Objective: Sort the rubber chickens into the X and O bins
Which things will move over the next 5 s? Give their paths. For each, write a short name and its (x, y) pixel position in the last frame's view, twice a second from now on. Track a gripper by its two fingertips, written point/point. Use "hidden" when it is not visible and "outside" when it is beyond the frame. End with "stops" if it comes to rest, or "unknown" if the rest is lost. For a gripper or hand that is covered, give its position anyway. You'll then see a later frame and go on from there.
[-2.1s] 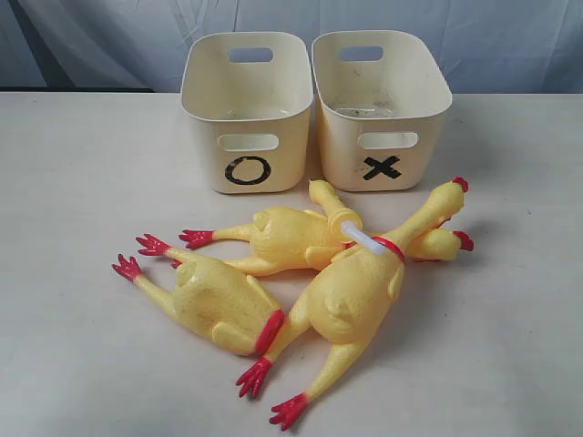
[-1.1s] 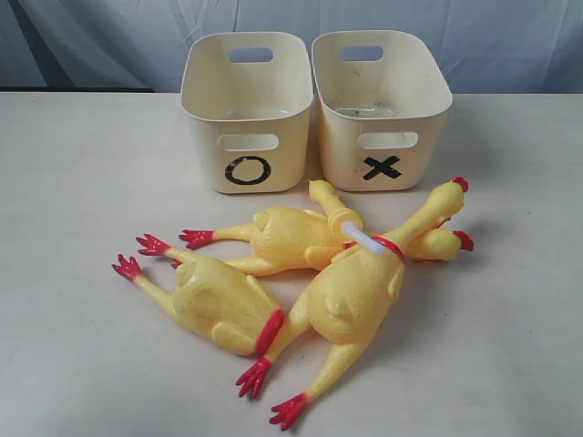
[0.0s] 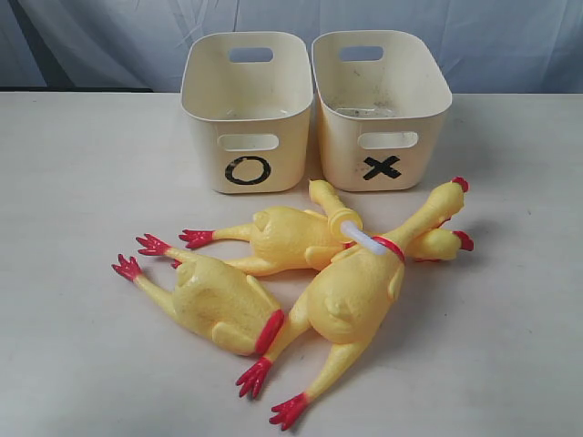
detached chicken head with white tube: (342, 216) (342, 216) (342, 216) (342, 216) (342, 216) (313, 210) (296, 205) (284, 187) (289, 138) (317, 101) (346, 65)
robot's right gripper: outside (550, 174)/(550, 174) (403, 148)/(403, 148) (346, 214)/(383, 206) (327, 244)/(365, 244) (332, 263)/(342, 263) (329, 275)/(339, 276) (339, 234)/(349, 234) (343, 99)/(354, 101) (395, 33)/(407, 35) (384, 44)/(395, 45)

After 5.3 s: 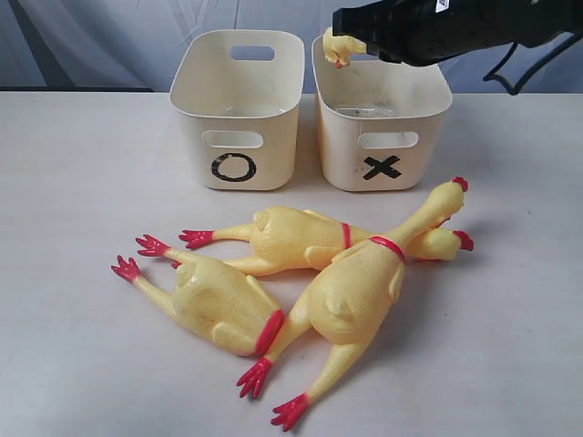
detached chicken head with white tube: (363, 44) (392, 116) hidden hidden hidden hidden (392, 116) stops
robot's left gripper: outside outside outside outside outside outside outside outside outside (83, 76)/(91, 81) (253, 80)/(280, 109)
robot's right gripper: (371, 47)/(382, 47) (367, 24)/(413, 28) (304, 163)/(334, 136) (295, 238)/(310, 198) (357, 234)/(398, 210) (348, 236)/(396, 225) (385, 201)/(436, 184) (391, 191)/(442, 171) (394, 209)/(442, 187) (420, 227)/(469, 206) (533, 218)/outside

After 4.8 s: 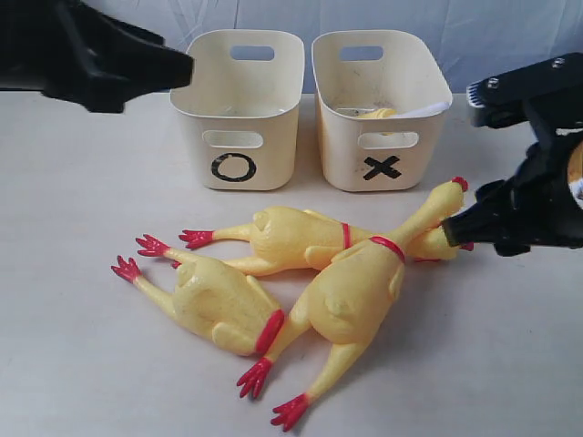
whole yellow rubber chicken: (357, 291) (357, 291) (357, 291) (356, 291) (354, 290) (369, 249) (371, 131) (315, 36) (259, 16) (261, 14) (248, 15)
robot's left gripper: (167, 51)/(195, 73) (335, 123)/(361, 151) (409, 205)/(434, 233) (398, 230)/(423, 256) (402, 235)/(416, 250) (425, 214)/(437, 226) (446, 43)/(461, 57) outside outside outside outside
robot's right gripper: (478, 226)/(534, 208) outside outside outside outside outside outside outside outside outside outside

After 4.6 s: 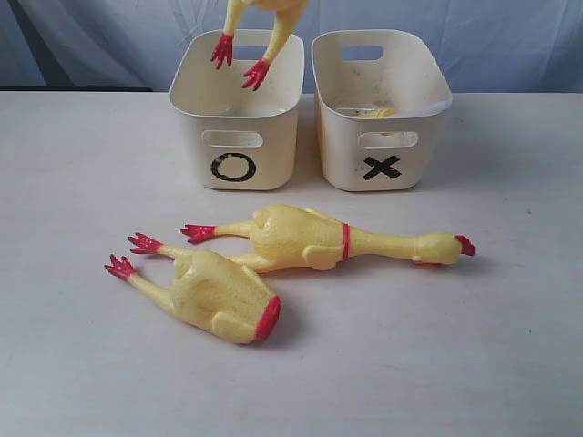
whole yellow rubber chicken: (261, 15) (244, 15) (188, 16) (132, 17) (129, 18) (176, 16) (193, 19) (206, 39) (220, 66) (236, 80) (243, 82)
robot's left gripper: outside outside outside outside outside outside outside outside outside outside/(247, 3) outside

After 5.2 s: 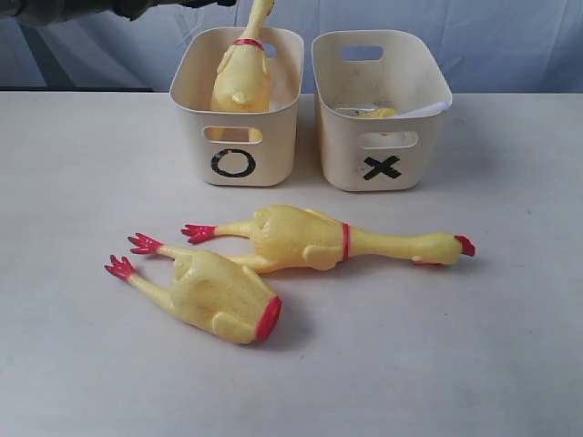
whole yellow rubber chicken: (314, 240) (314, 240) (314, 240) (314, 240) (314, 240) (312, 241) (304, 211) (316, 122) (343, 45) (310, 17) (290, 32)
robot's left gripper: outside (186, 11)/(218, 32) (299, 103)/(307, 134) (387, 207)/(385, 244) (404, 236)/(401, 273) (398, 251)/(396, 270) (395, 234)/(391, 250) (432, 152)/(424, 170) (478, 12)/(476, 34) outside outside

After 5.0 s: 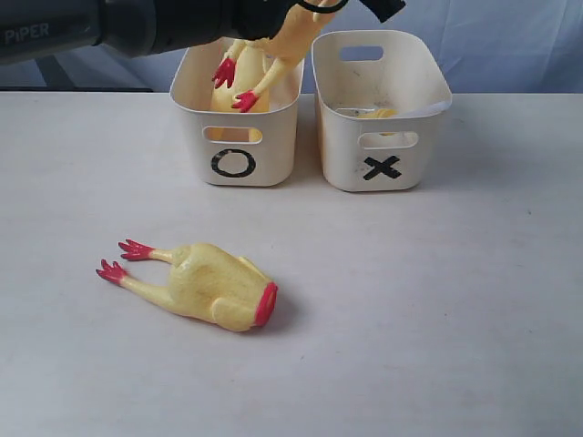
whole yellow rubber chicken: (290, 32) hidden hidden (103, 7) (169, 17) (182, 21) (189, 44) (193, 61) (195, 68) stops

